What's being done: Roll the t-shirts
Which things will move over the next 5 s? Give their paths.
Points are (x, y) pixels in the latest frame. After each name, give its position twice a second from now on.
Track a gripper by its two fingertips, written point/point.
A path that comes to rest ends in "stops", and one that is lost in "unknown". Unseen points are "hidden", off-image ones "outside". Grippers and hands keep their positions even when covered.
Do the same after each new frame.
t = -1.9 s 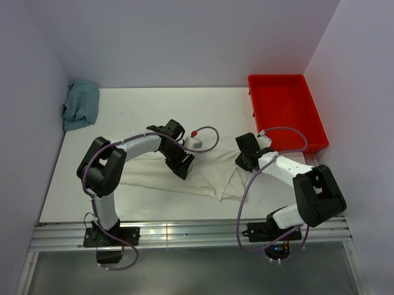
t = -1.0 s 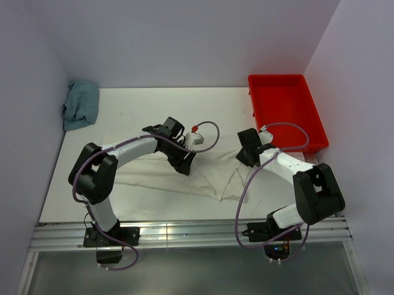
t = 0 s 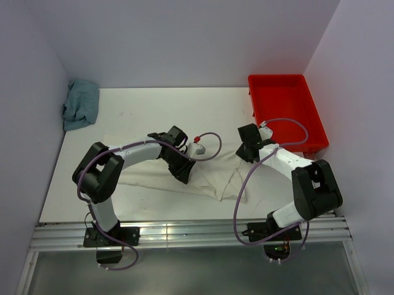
robot's left gripper: (185, 180)/(187, 183) (185, 181)/(187, 184) (186, 183)/(186, 183) (184, 182)/(184, 182) (184, 182)/(184, 182) (184, 182)/(184, 182) (184, 182)/(184, 182) (183, 174)/(186, 178) (171, 142)/(177, 147) (120, 135)/(127, 137) (103, 143)/(111, 143)
robot's right gripper: (242, 155)/(242, 155) (243, 154)/(243, 154) (243, 150)/(243, 150) (246, 151)/(246, 151) (241, 154)/(246, 157) (242, 154)/(242, 154) (245, 149)/(245, 149) (244, 145)/(252, 150) (236, 152)/(245, 158) (221, 179)/(231, 182) (224, 184)/(234, 188)

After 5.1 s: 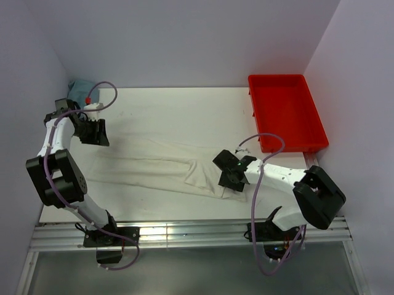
white t-shirt: (172, 167) (172, 167) (172, 167) (172, 167) (170, 168) (178, 170) (187, 171) stops
robot's left gripper: (101, 144)/(109, 144) (87, 150)/(95, 150) (90, 150)/(98, 151) (90, 151)/(97, 152) (91, 152)/(98, 153) (91, 154)/(98, 155) (94, 155)/(101, 156) (110, 140)/(116, 142) (119, 139)/(125, 141) (122, 143)/(128, 144) (123, 143)/(129, 144)
robot's right gripper: (225, 185)/(235, 188) (242, 184)/(253, 189) (236, 177)/(251, 188) (228, 171)/(241, 182) (235, 181)/(235, 181) (252, 181)/(252, 181) (252, 175)/(263, 182) (208, 164)/(220, 169) (154, 163)/(165, 165) (124, 166)/(135, 166) (115, 172)/(125, 171)

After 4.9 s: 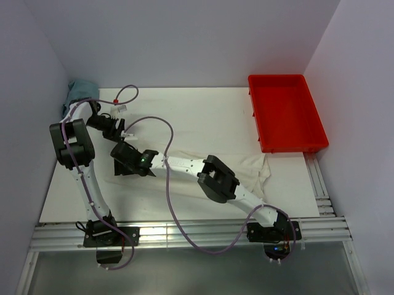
robot's left gripper: (123, 143)/(129, 144) (123, 142)/(130, 143) (123, 142)/(130, 142) (122, 140)/(129, 141) (120, 139)/(127, 139) (115, 137)/(123, 137) (112, 137)/(120, 137) (111, 133)/(119, 133) stops
robot's right gripper: (116, 171)/(126, 170) (109, 173)/(120, 171) (111, 181)/(121, 178) (117, 181)/(126, 178) (125, 183)/(126, 183) (126, 191)/(127, 190) (154, 174)/(166, 173) (239, 159)/(248, 167) (260, 168)/(271, 182) (258, 163)/(270, 178) (260, 121)/(272, 133)

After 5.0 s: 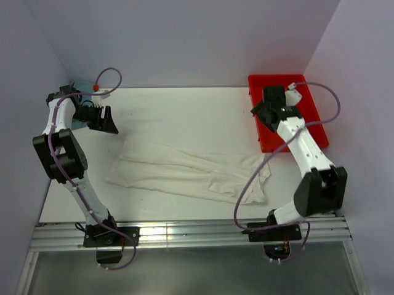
red plastic bin: (287, 113) (287, 113) (287, 113) (283, 114) (276, 116) (269, 118) (270, 118) (271, 118) (270, 118) (268, 118) (267, 117)
robot's right gripper: (258, 113)/(270, 125) (249, 100)/(262, 105) (249, 101)/(262, 103) (250, 107)/(252, 107) (235, 119)/(237, 118) (234, 121)/(249, 113) (252, 90)/(273, 93) (273, 141)/(288, 157) (287, 149)/(294, 169) (287, 147)/(293, 161) (289, 150)/(290, 151)

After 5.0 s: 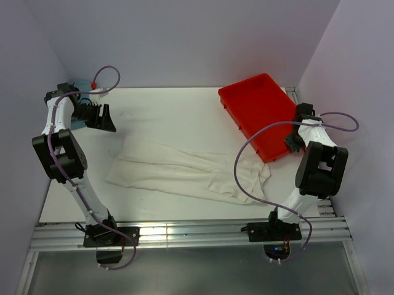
white t-shirt: (187, 171) (187, 171) (187, 171) (187, 171) (187, 171) (187, 171) (187, 171) (187, 171) (187, 171) (189, 169) (196, 165)
red plastic bin: (267, 117) (247, 114) (245, 107) (246, 105) (246, 103) stops
robot's right gripper: (289, 150)/(290, 151) (283, 130)/(285, 132) (286, 111)/(292, 115) (286, 101)/(298, 109) (262, 131)/(262, 131) (255, 129)/(255, 129) (262, 130)/(266, 132) (260, 152)/(273, 162) (256, 167)/(270, 178) (263, 170)/(264, 171) (269, 152)/(269, 152)

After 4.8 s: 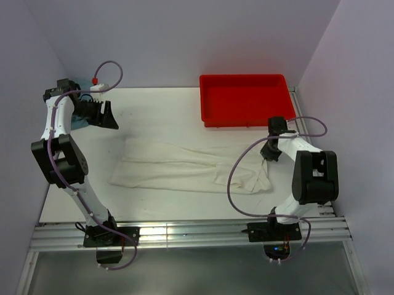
white t-shirt: (193, 166) (202, 163) (204, 162) (204, 162) (204, 162) (204, 162) (204, 162) (204, 162) (203, 163) (200, 165) (200, 165)
robot's left gripper: (110, 125)/(118, 127) (108, 131)/(116, 132) (119, 135)/(127, 135) (124, 138)/(131, 138) (128, 144)/(134, 143) (132, 144)/(138, 144) (132, 144)/(138, 144) (132, 144)/(139, 144) (132, 146)/(138, 145) (128, 148)/(132, 147) (127, 143)/(131, 143)
robot's right gripper: (267, 159)/(267, 159) (274, 150)/(279, 153) (263, 138)/(274, 146) (192, 151)/(203, 154) (130, 167)/(139, 167) (122, 177)/(130, 176) (123, 181)/(131, 180) (124, 184)/(129, 184) (127, 187)/(127, 187) (124, 195)/(124, 195) (124, 190)/(124, 190)

